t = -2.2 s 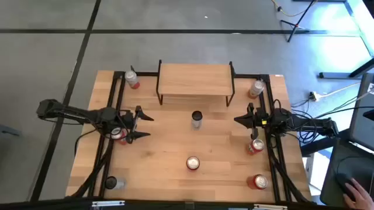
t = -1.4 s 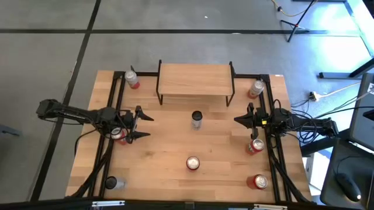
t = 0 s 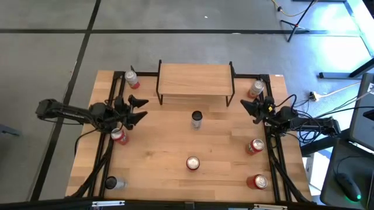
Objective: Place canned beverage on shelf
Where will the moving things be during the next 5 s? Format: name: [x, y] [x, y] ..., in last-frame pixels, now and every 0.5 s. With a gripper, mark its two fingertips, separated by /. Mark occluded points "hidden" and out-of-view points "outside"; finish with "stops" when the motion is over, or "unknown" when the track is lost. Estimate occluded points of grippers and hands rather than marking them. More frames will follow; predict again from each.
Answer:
tall silver can with black top: [197, 120] [197, 120] [197, 120] [197, 120] [197, 120] [197, 120] [199, 117] [213, 97] [226, 75] [227, 72] [227, 71]
robot's left gripper: [149, 101]/[148, 112] [159, 101]/[160, 113] [159, 101]/[159, 111] [158, 100]/[159, 110] [158, 100]/[159, 110] [158, 100]/[159, 110] [159, 101]/[159, 109] [159, 102]/[160, 110] [157, 99]/[160, 106] stops
robot's right gripper: [240, 101]/[240, 101] [225, 100]/[225, 100] [206, 110]/[208, 103] [197, 114]/[203, 102] [192, 121]/[197, 110] [192, 121]/[197, 111] [193, 119]/[195, 111] [213, 91]/[213, 82] [227, 71]/[228, 63] [227, 69]/[226, 62] [226, 69]/[226, 62]

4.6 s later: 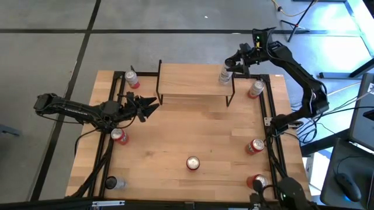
tall silver can with black top: [115, 183] [115, 183] [115, 183] [115, 183] [115, 183] [115, 183] [115, 183] [115, 183] [115, 182] [115, 182] [124, 181]
robot's left gripper: [157, 98]/[159, 104] [157, 98]/[159, 104] [156, 95]/[158, 101] [157, 97]/[158, 105] [161, 121]/[160, 135] [131, 159]/[133, 172] [104, 175]/[109, 189] [104, 175]/[110, 189] [109, 175]/[114, 189] [111, 174]/[116, 186] [121, 176]/[124, 185]
robot's right gripper: [226, 69]/[226, 62] [226, 69]/[226, 61] [226, 62]/[227, 52] [204, 90]/[203, 77] [201, 138]/[199, 125] [211, 166]/[210, 151] [211, 169]/[210, 154] stops

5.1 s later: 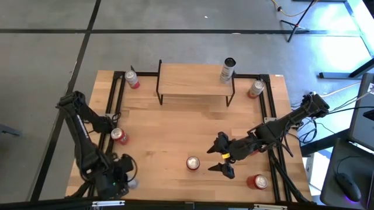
tall silver can with black top: [127, 181] [157, 167] [169, 151] [172, 147] [175, 145] [176, 141] [197, 112] [213, 92] [224, 83] stops
robot's left gripper: [126, 175]/[129, 185] [152, 158]/[153, 169] [164, 143]/[164, 153] [166, 138]/[167, 148] [172, 137]/[172, 147] [171, 133]/[171, 146] [152, 111]/[151, 125] [150, 97]/[153, 111] [157, 84]/[164, 97] [162, 85]/[170, 96] [161, 84]/[170, 94]
robot's right gripper: [208, 169]/[207, 153] [200, 161]/[199, 144] [180, 150]/[181, 135] [171, 155]/[171, 141] [169, 152]/[170, 139] [170, 147]/[171, 138] [191, 116]/[193, 106] [208, 93]/[210, 85] [221, 84]/[222, 77] stops

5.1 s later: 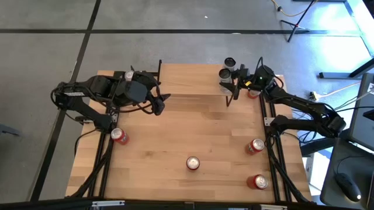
robot's left gripper: [161, 84]/[170, 94] [162, 85]/[170, 95] [162, 86]/[171, 96] [163, 87]/[171, 98] [164, 111]/[170, 124] [166, 141]/[169, 154] [177, 159]/[178, 172] [187, 159]/[188, 172] [194, 159]/[195, 170] stops
robot's right gripper: [220, 82]/[222, 75] [220, 82]/[223, 72] [223, 78]/[227, 68] [226, 71]/[230, 60] [222, 105]/[220, 91] [210, 147]/[208, 133] [206, 166]/[205, 152] [202, 169]/[201, 156] [198, 169]/[198, 156] [196, 170]/[196, 159] [195, 170]/[195, 160]

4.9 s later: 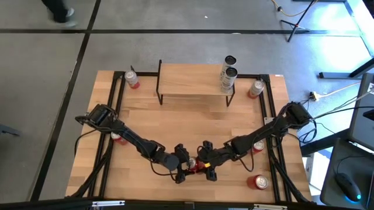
red soda can: [195, 165] [191, 164] [186, 162] [185, 161] [185, 153] [186, 144] [195, 110] [204, 78] [207, 77] [211, 75] [213, 75]
robot's left gripper: [194, 160]/[195, 172] [190, 159]/[190, 171] [187, 155]/[187, 167] [186, 153]/[186, 165] [186, 152]/[186, 162] [185, 140]/[186, 150] [190, 102]/[194, 112] [202, 70]/[207, 78] [207, 69]/[212, 75] [209, 71]/[214, 77] [208, 71]/[214, 79]
robot's right gripper: [196, 170]/[196, 160] [192, 171]/[192, 161] [188, 167]/[188, 156] [185, 165]/[185, 154] [187, 164]/[187, 149] [203, 150]/[202, 135] [230, 130]/[229, 113] [245, 114]/[246, 96] [245, 109]/[249, 92] stops

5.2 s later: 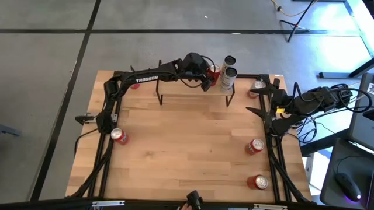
robot's left gripper: [209, 71]/[215, 79] [207, 66]/[214, 76] [196, 74]/[202, 88] [173, 106]/[176, 121] [160, 119]/[159, 134] [159, 125]/[157, 140] [159, 126]/[157, 141] [159, 126]/[157, 142] [158, 126]/[157, 142] [158, 126]/[157, 142] [161, 130]/[159, 146]
robot's right gripper: [245, 108]/[249, 92] [243, 109]/[247, 93] [240, 118]/[242, 102] [227, 133]/[227, 117] [222, 153]/[226, 140] [244, 161]/[251, 149] [256, 176]/[269, 168] [255, 182]/[269, 176] [254, 182]/[267, 177] [252, 184]/[265, 178] [247, 182]/[256, 177]

